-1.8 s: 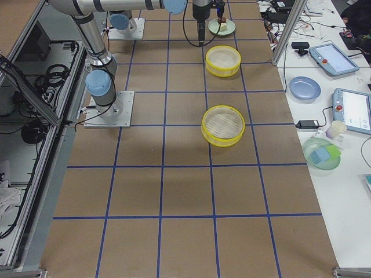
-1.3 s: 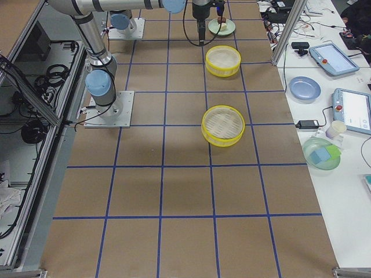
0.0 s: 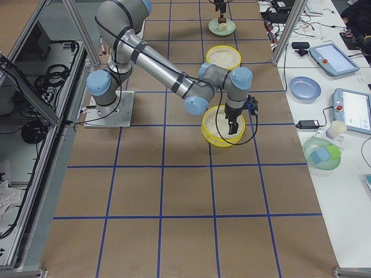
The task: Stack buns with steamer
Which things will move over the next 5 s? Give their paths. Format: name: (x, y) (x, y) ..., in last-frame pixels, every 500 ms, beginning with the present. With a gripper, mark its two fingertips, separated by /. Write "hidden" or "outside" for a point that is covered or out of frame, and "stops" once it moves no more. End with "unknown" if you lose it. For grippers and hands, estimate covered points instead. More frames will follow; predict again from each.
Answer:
yellow steamer basket: (223, 126) (223, 126) (223, 126) (223, 126) (222, 125) (227, 115) (228, 98) (227, 87) (226, 75) (225, 59) (224, 51)
white bun: (223, 27) (223, 27) (223, 27) (227, 27) (232, 29) (231, 43) hidden hidden hidden hidden hidden
robot's left gripper: (217, 13)/(221, 19) (217, 22)/(222, 27) (219, 25)/(225, 29) (225, 26)/(226, 26) (233, 28)/(234, 29) (231, 43)/(232, 43) (226, 48)/(230, 50) (224, 46)/(232, 48) (225, 37)/(232, 40) (226, 20)/(230, 26) (225, 17)/(228, 25)
robot's right gripper: (227, 119)/(230, 134) (225, 134)/(226, 150) (224, 135)/(226, 150) (224, 142)/(224, 145) (225, 142)/(225, 144) (230, 131)/(230, 133) (231, 112)/(231, 113) (228, 97)/(228, 98) (226, 88)/(226, 89) (222, 66)/(221, 67) (221, 60)/(220, 62)

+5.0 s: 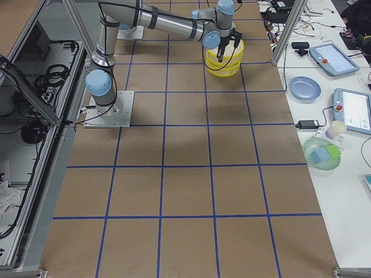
brown bun: hidden hidden hidden hidden hidden hidden hidden (225, 38) (227, 46) (230, 53) (230, 53)
robot's left gripper: (225, 17)/(228, 25) (225, 14)/(226, 22) (223, 18)/(223, 26) (223, 21)/(223, 23) (228, 15)/(228, 16) (232, 17)/(232, 18) (230, 30)/(230, 31) (224, 39)/(228, 40) (222, 37)/(229, 39) (222, 19)/(226, 25) outside/(220, 3)
robot's right gripper: (221, 61)/(220, 62) (220, 63)/(219, 64) (219, 63)/(219, 64) (219, 63)/(219, 64) (220, 63)/(220, 64) (222, 61)/(220, 65) (224, 54)/(221, 64) (217, 46)/(215, 57) (210, 39)/(210, 51) (210, 34)/(209, 45) (209, 36)/(209, 47)

